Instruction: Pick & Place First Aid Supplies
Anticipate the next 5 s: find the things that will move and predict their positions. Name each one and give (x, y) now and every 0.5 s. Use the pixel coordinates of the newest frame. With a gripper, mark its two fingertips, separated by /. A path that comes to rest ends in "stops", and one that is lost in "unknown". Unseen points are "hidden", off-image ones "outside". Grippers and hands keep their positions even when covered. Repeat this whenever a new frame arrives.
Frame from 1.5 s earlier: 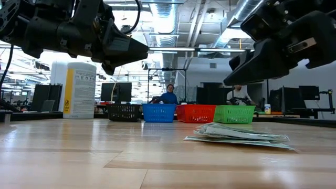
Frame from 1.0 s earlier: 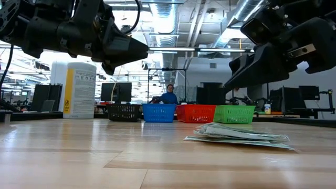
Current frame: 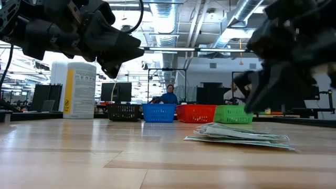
white and green printed packet: (225, 129) (225, 129) (225, 129) (225, 129) (225, 129) (222, 128) (221, 128) (221, 128) (216, 111) (193, 80) (178, 61)
robot's left gripper: (143, 52)/(140, 45) (143, 52)/(140, 45) (143, 52)/(140, 45) (143, 52)/(140, 44) (144, 52)/(140, 44) (144, 52)/(140, 44) (144, 51)/(140, 43) (144, 51)/(140, 43) (146, 52)/(143, 45) (147, 53)/(146, 46) (154, 54)/(155, 46)
robot's right gripper: (253, 110)/(248, 111) (246, 120)/(241, 120) (250, 119)/(237, 119) (252, 121)/(237, 120) (251, 121)/(237, 120) (251, 126)/(238, 124) (249, 139)/(236, 136) (246, 140)/(241, 139) (231, 112)/(231, 112) (212, 78)/(211, 78) (196, 61)/(196, 61)

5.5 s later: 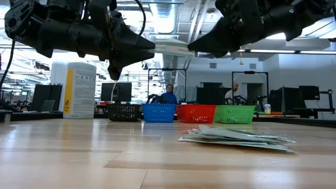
white and green printed packet: (172, 48) (171, 49) (171, 49) (171, 53) (166, 65) (161, 77) (158, 87) (158, 89) (159, 90) (165, 100) hidden
robot's left gripper: (154, 55)/(154, 48) (154, 55)/(155, 52) (155, 51)/(155, 51) (155, 51)/(155, 51) (160, 39)/(160, 39) (158, 49)/(158, 49) (147, 83)/(147, 83) (147, 70)/(147, 70) (149, 83)/(149, 83) stops
robot's right gripper: (189, 47)/(189, 47) (188, 47)/(188, 47) (188, 49)/(188, 49) (191, 54)/(190, 58) (192, 55)/(190, 60) (199, 73)/(197, 76) stops

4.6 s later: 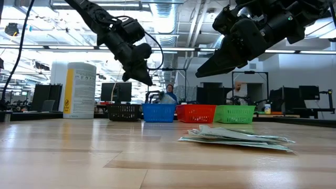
wrapped tan bandage: (220, 131) (220, 131) (220, 131) (220, 131) (220, 131) (220, 131) (220, 131) (218, 131) (215, 131) (211, 121) (210, 93)
thin white packet: (263, 138) (263, 138) (263, 138) (263, 138) (263, 138) (263, 138) (263, 138) (257, 137) (250, 135) (252, 135) (255, 135)
robot's left gripper: (149, 85)/(150, 85) (151, 84)/(151, 84) (160, 76)/(160, 76) (174, 60)/(174, 60) (185, 81)/(184, 80) (191, 99)/(190, 99) (188, 62)/(187, 60) (165, 46)/(164, 44) stops
robot's right gripper: (200, 72)/(197, 75) (200, 72)/(197, 75) (218, 86)/(210, 87) (228, 85)/(216, 87) (245, 92)/(231, 94) (253, 86)/(236, 91) (240, 112)/(224, 110) (238, 130)/(220, 127) (232, 143)/(221, 139) (229, 141)/(225, 139) (230, 95)/(225, 95)

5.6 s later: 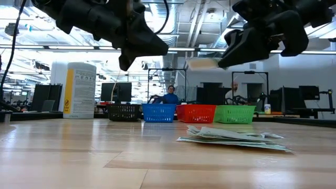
wrapped tan bandage: (205, 64) (204, 65) (204, 64) (204, 63) (203, 62) (196, 46) (193, 43) (192, 41) (192, 43) (191, 44) (183, 55)
robot's left gripper: (166, 52)/(167, 49) (164, 60)/(165, 58) (168, 77)/(171, 74) (174, 69)/(174, 72) (180, 58)/(179, 63) (181, 55)/(180, 59) (186, 35)/(184, 38) (185, 35)/(184, 37) (185, 37)/(185, 37) stops
robot's right gripper: (221, 65)/(218, 65) (219, 67)/(216, 67) (218, 66)/(215, 65) (217, 65)/(215, 64) (217, 64)/(214, 63) (209, 48)/(207, 49) (206, 45)/(204, 46) (205, 44)/(204, 44) (205, 44)/(204, 44) (208, 44)/(204, 45) (213, 51)/(204, 51)

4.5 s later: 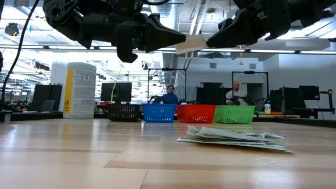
wrapped tan bandage: (191, 44) (183, 55) (174, 67) (160, 76) (159, 89) hidden hidden hidden hidden hidden hidden
robot's left gripper: (184, 38)/(184, 38) (184, 38)/(184, 38) (178, 60)/(178, 60) (157, 71)/(158, 71) (155, 87)/(155, 87) (154, 87)/(157, 87) (162, 85)/(166, 85) (169, 79)/(173, 78) stops
robot's right gripper: (208, 44)/(204, 45) (213, 51)/(204, 51) (206, 47)/(202, 48) (206, 48)/(203, 49) (207, 50)/(203, 50) (209, 52)/(204, 52) (249, 69)/(231, 77) (270, 132)/(251, 131) (275, 149)/(258, 145) (293, 154)/(268, 145) (291, 153)/(267, 142)

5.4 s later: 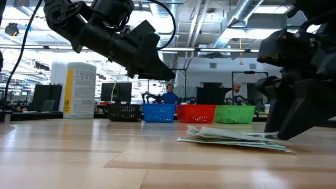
thin white packet: (254, 135) (253, 132) (243, 111) (215, 78) (198, 64) (187, 56) (184, 57) (166, 127) (169, 128) stops
robot's left gripper: (170, 78)/(173, 77) (170, 78)/(173, 77) (170, 78)/(173, 77) (174, 77)/(177, 71) (181, 62)/(184, 53) (181, 63)/(184, 55) (182, 61)/(183, 56) (182, 59)/(182, 58) (182, 60)/(182, 59) (162, 94)/(162, 93) (153, 100)/(150, 101)
robot's right gripper: (283, 149)/(270, 143) (278, 144)/(270, 141) (270, 115)/(263, 114) (234, 84)/(231, 83) (218, 74)/(217, 73) (208, 61)/(208, 60) stops

